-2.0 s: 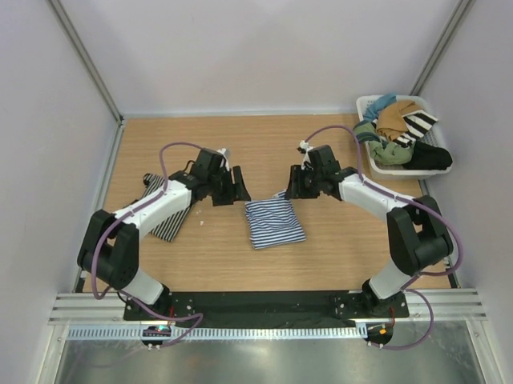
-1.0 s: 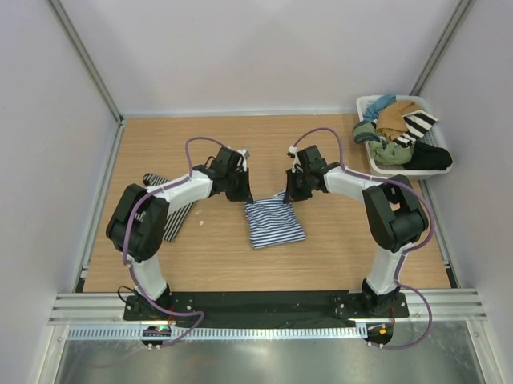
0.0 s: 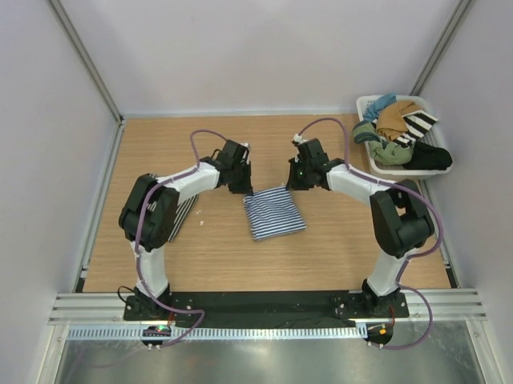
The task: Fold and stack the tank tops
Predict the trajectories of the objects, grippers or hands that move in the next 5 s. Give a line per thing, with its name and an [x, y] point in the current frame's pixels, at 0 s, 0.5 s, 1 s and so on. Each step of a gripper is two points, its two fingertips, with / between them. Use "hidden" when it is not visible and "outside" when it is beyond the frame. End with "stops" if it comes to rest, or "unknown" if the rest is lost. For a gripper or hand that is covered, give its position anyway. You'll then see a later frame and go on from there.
blue and white striped tank top: [273, 213] [268, 210] [267, 209] [266, 207] [266, 207] [265, 207] [265, 207] [265, 207] [265, 207] [276, 206] [292, 204]
black and white striped tank top: [161, 206] [161, 206] [161, 206] [161, 206] [161, 206] [161, 206] [161, 206] [161, 206] [161, 206] [174, 208] [193, 210]
robot's left gripper: [252, 193]/[252, 192] [241, 183]/[254, 182] [257, 190]/[257, 190] [250, 202]/[250, 202] [262, 195]/[262, 195] [262, 219]/[262, 218] [257, 242]/[257, 242] [196, 202]/[209, 198] [173, 211]/[190, 211] [176, 208]/[191, 210] [182, 210]/[183, 210]
robot's right gripper: [288, 188]/[288, 188] [285, 178]/[295, 178] [277, 214]/[277, 214] [290, 228]/[290, 228] [286, 196]/[287, 196] [267, 184]/[267, 184] [265, 186]/[265, 186] [267, 176]/[272, 179] [272, 188]/[279, 193] [283, 202]/[298, 206] [289, 213]/[289, 213]

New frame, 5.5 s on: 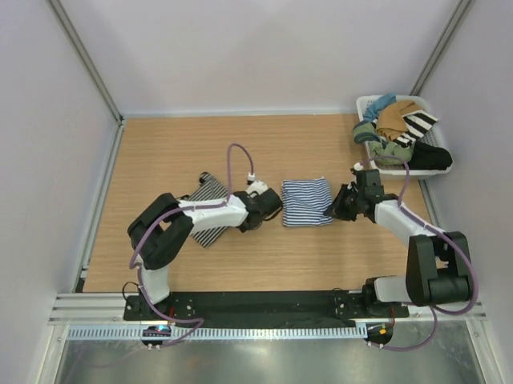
blue and white striped tank top: [307, 202] [320, 206] [320, 206] [320, 206] [320, 206] [320, 206] [311, 200] [286, 200] [262, 212] [240, 224] [240, 225]
black and white striped tank top: [210, 211] [237, 223] stops
robot's left gripper: [232, 219]/[232, 219] [253, 240]/[268, 248] [266, 213]/[289, 216] [289, 210]/[312, 209] [300, 205]/[314, 201] [308, 204]/[308, 204] [299, 198]/[300, 198] [273, 197]/[274, 197] [229, 216]/[229, 216] [220, 225]/[220, 225] [223, 228]/[223, 228]
robot's right gripper: [326, 214]/[326, 214] [331, 216]/[342, 223] [332, 204]/[347, 214] [332, 201]/[347, 211] [336, 200]/[346, 207] [334, 202]/[334, 202] [323, 196]/[323, 196] [296, 190]/[296, 190] [257, 202]/[257, 202] [246, 207]/[246, 207] [247, 208]/[247, 208]

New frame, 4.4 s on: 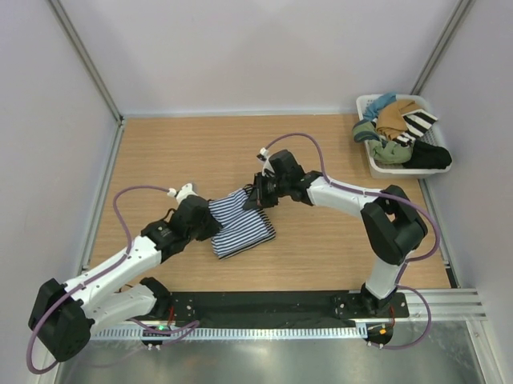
robot's left gripper: [219, 225]/[220, 225] [223, 228]/[223, 228] [212, 236]/[223, 230] [207, 227]/[216, 222] [213, 214]/[216, 213] [215, 208]/[218, 206] [232, 219]/[234, 218] [230, 248]/[234, 246] [215, 243]/[230, 236] [212, 239]/[223, 233] [206, 230]/[219, 223]
robot's right gripper: [246, 207]/[246, 207] [247, 208]/[247, 208] [245, 204]/[252, 205] [248, 198]/[252, 198] [246, 228]/[246, 228] [253, 228]/[253, 228] [237, 202]/[237, 202] [240, 203]/[240, 204] [244, 190]/[255, 191] [268, 211]/[280, 211] [272, 233]/[290, 235]

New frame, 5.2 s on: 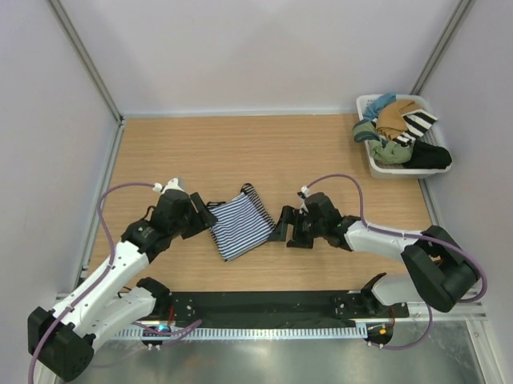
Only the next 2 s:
blue and white striped tank top: [240, 226] [217, 218] [163, 196] stops
black and white striped tank top: [241, 223] [219, 215] [165, 193] stops
robot's left gripper: [202, 225]/[216, 218] [189, 224]/[205, 217] [176, 212]/[195, 205] [184, 218]/[209, 209] [196, 216]/[220, 211]
robot's right gripper: [269, 239]/[286, 244] [249, 226]/[261, 235] [187, 196]/[204, 205] [255, 194]/[279, 194] [307, 213]/[334, 212]

